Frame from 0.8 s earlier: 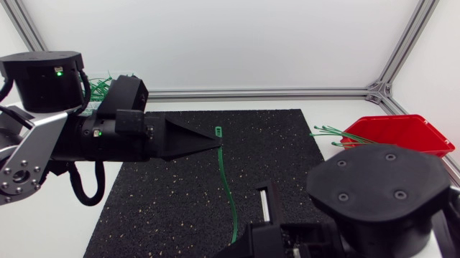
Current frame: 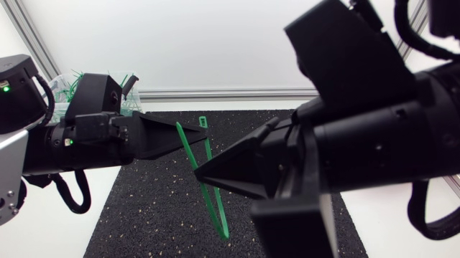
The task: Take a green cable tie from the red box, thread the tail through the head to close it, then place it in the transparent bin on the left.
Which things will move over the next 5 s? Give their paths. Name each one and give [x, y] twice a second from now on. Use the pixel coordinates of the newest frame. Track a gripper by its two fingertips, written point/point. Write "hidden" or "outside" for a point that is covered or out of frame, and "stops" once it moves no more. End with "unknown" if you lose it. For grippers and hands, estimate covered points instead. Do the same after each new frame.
green cable tie: [208, 185] [197, 177] [203, 160] [211, 155] [223, 163] [225, 164] [225, 164] [227, 164] [229, 164] stops
robot's left gripper: [208, 135]/[208, 135] [203, 126]/[203, 126] [207, 126]/[207, 126] [211, 128]/[211, 128] [215, 129]/[215, 129] [214, 129]/[214, 129] [217, 131]/[217, 131] [218, 132]/[218, 132] [215, 128]/[215, 128] [222, 136]/[222, 136] [224, 138]/[224, 138]
robot's right gripper: [192, 178]/[192, 178] [166, 164]/[166, 164] [179, 103]/[179, 103] [180, 112]/[180, 112] [203, 131]/[203, 131] [206, 137]/[206, 137] [205, 132]/[205, 132] [205, 134]/[205, 134] [215, 130]/[215, 130] [212, 134]/[212, 134] [208, 125]/[208, 125]

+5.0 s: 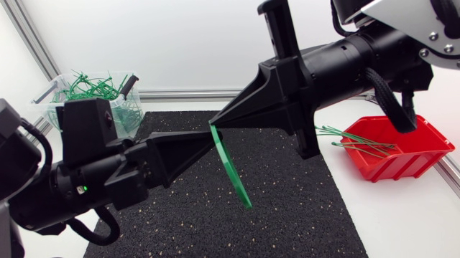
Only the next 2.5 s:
green cable tie: [231, 166] [231, 169] [230, 173] [230, 176] stops
robot's left gripper: [224, 138]/[224, 138] [224, 141]/[224, 141] [217, 141]/[217, 142] [220, 151]/[220, 151] stops
robot's right gripper: [208, 125]/[208, 125] [209, 129]/[209, 129] [219, 103]/[229, 128] [218, 115]/[227, 135] [203, 123]/[210, 135] [212, 121]/[217, 131]

